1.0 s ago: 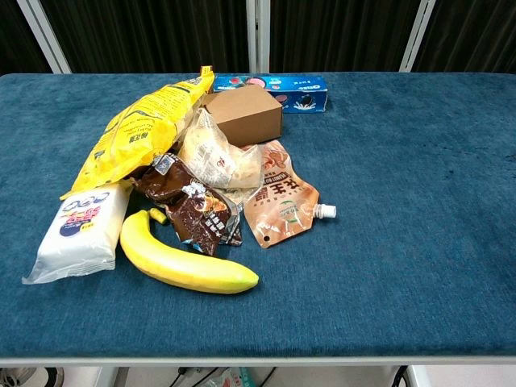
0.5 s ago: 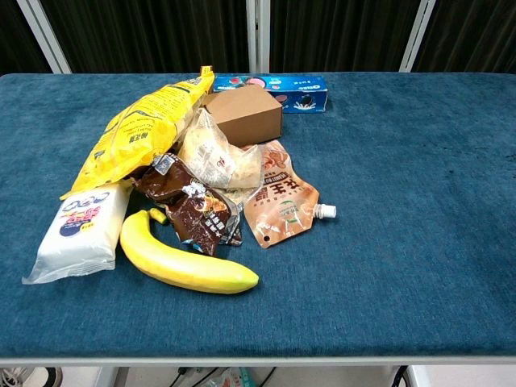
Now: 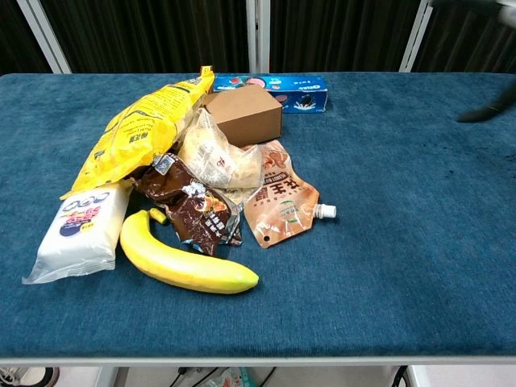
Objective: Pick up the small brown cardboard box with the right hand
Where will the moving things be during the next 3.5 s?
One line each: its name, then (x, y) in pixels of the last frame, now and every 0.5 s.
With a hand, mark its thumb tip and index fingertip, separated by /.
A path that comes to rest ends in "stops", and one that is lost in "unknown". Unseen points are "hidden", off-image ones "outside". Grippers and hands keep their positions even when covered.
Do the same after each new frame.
small brown cardboard box: (243, 116) (243, 116) (243, 116) (243, 116) (243, 119) (248, 105) (261, 40) (327, 2)
right robot hand: (459, 119)/(431, 4) (309, 108)/(274, 27) (275, 131)/(240, 64) (256, 143)/(228, 77) (256, 141)/(229, 76) (265, 124)/(242, 75) (262, 77)/(244, 18) outside

